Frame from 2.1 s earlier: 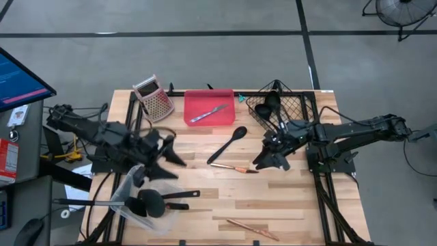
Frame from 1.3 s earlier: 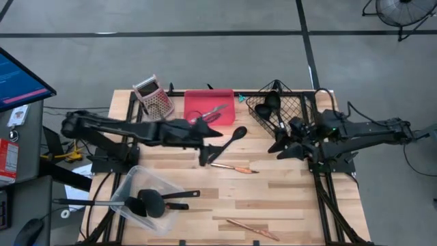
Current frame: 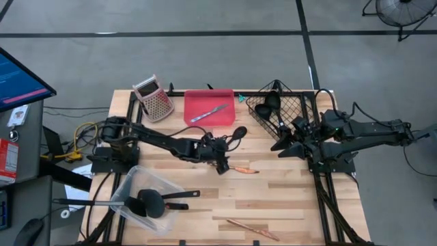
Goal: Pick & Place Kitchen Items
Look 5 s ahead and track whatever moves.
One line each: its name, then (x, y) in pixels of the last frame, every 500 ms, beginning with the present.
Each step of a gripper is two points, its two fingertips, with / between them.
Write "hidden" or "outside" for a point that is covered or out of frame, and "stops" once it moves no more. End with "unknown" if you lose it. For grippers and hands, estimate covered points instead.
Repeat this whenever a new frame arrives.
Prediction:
black slotted spoon: (229, 143) (229, 143) (229, 143) (229, 143) (231, 143) (232, 142) (233, 132) (225, 114) (214, 106) (207, 116) (206, 124)
robot's left gripper: (224, 146)/(230, 156) (219, 145)/(225, 153) (215, 152)/(217, 156) (215, 153)/(216, 155) (216, 152)/(217, 153) (218, 153)/(219, 154) (220, 145)/(221, 146) (213, 128)/(214, 130) (202, 120)/(202, 121) (193, 131)/(193, 132) (189, 143)/(187, 144)
robot's right gripper: (278, 156)/(271, 150) (278, 156)/(271, 150) (278, 155)/(271, 149) (277, 155)/(271, 149) (277, 155)/(271, 148) (277, 155)/(271, 148) (277, 154)/(270, 148) (276, 152)/(270, 145) (274, 148)/(268, 141) stops

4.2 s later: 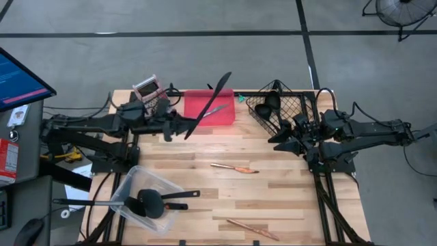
black slotted spoon: (209, 105) (206, 122) (206, 125) (192, 107) (179, 91) (168, 77) (156, 64) (164, 55) (173, 54) (170, 55) (180, 77)
robot's left gripper: (198, 123)/(198, 124) (191, 139)/(190, 140) (188, 142)/(187, 143) (182, 130)/(179, 132) (170, 111)/(168, 113) (162, 104)/(160, 106) (164, 97)/(162, 99) (176, 85)/(176, 86) (180, 80)/(180, 81) (175, 83)/(174, 84) (175, 103)/(173, 105)
robot's right gripper: (274, 148)/(268, 141) (273, 148)/(268, 141) (270, 145)/(267, 138) (267, 140)/(265, 135) (262, 135)/(262, 130) (253, 134)/(253, 130) (252, 127)/(251, 123) (272, 120)/(267, 113) (281, 106)/(276, 100) (292, 98)/(286, 91) (286, 96)/(281, 89)

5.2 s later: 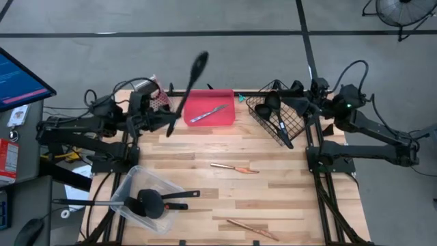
black slotted spoon: (189, 91) (202, 123) (205, 131) (208, 139) (210, 126) (212, 113) (214, 99) (222, 99) (228, 99) stops
robot's left gripper: (178, 117)/(176, 117) (187, 138)/(186, 139) (195, 139)/(195, 139) (194, 151)/(194, 151) (193, 157)/(193, 156) (196, 140)/(196, 140) (204, 120)/(204, 121) (218, 120)/(217, 121) stops
robot's right gripper: (280, 98)/(276, 92) (277, 101)/(273, 95) (274, 108)/(271, 101) (271, 113)/(269, 106) (270, 114)/(268, 106) (259, 116)/(257, 110) (245, 119)/(241, 111) (228, 113)/(225, 105) (219, 113)/(216, 103) (219, 111)/(216, 101) (217, 107)/(216, 104)

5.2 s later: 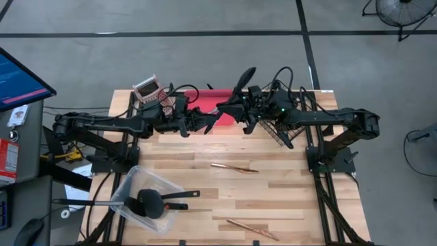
black slotted spoon: (231, 98) (231, 96) (241, 85) (267, 105) (274, 109) (281, 112) stops
robot's left gripper: (218, 117)/(218, 117) (219, 117)/(218, 118) (220, 119)/(218, 122) (217, 125)/(214, 128) (209, 121)/(205, 124) (206, 119)/(202, 122) (206, 119)/(202, 122) (206, 119)/(202, 122) (206, 118)/(202, 121) (177, 89)/(169, 91) (82, 53)/(81, 53)
robot's right gripper: (218, 107)/(217, 105) (217, 106)/(216, 104) (226, 95)/(227, 94) (260, 113)/(261, 113) (269, 119)/(270, 118) (284, 117)/(286, 116) (284, 120)/(286, 119) (288, 115)/(290, 113) (283, 113)/(291, 107) (294, 98)/(299, 93) (317, 89)/(319, 83)

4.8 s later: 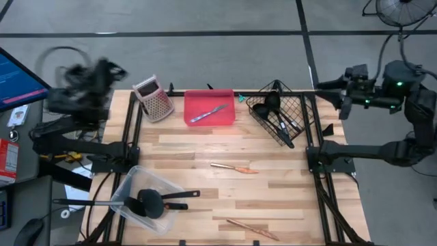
copper table knife: (235, 168) (235, 168) (235, 168) (235, 168) (235, 168) (235, 168) (235, 168) (235, 168) (235, 168) (234, 166) (231, 158)
robot's left gripper: (107, 58)/(104, 60) (133, 78)/(133, 78) (173, 131)/(173, 131) (178, 138)/(178, 138) (223, 140)/(223, 147) (232, 150)/(230, 159) (224, 158)/(222, 168) (221, 163)/(219, 172) (221, 165)/(220, 169) (220, 164)/(219, 165) (218, 155)/(218, 156)
robot's right gripper: (311, 93)/(313, 86) (316, 102)/(315, 97) (314, 126)/(316, 125) (309, 133)/(310, 132) (306, 124)/(305, 120) (309, 121)/(305, 117) (299, 117)/(295, 112) (293, 123)/(289, 118) (301, 118)/(296, 113) (300, 117)/(296, 111) (297, 118)/(293, 112)

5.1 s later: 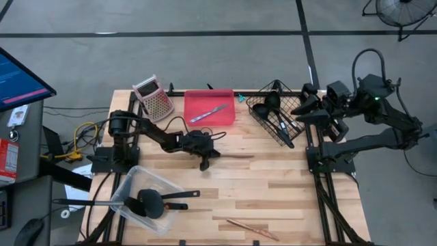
robot's right gripper: (296, 119)/(292, 113) (291, 121)/(287, 115) (275, 123)/(273, 118) (261, 127)/(262, 123) (252, 135)/(255, 126) (249, 145)/(251, 135) (249, 147)/(250, 137) (243, 153)/(243, 143) (241, 160)/(240, 151) (236, 154)/(236, 151) (235, 154)/(235, 154)

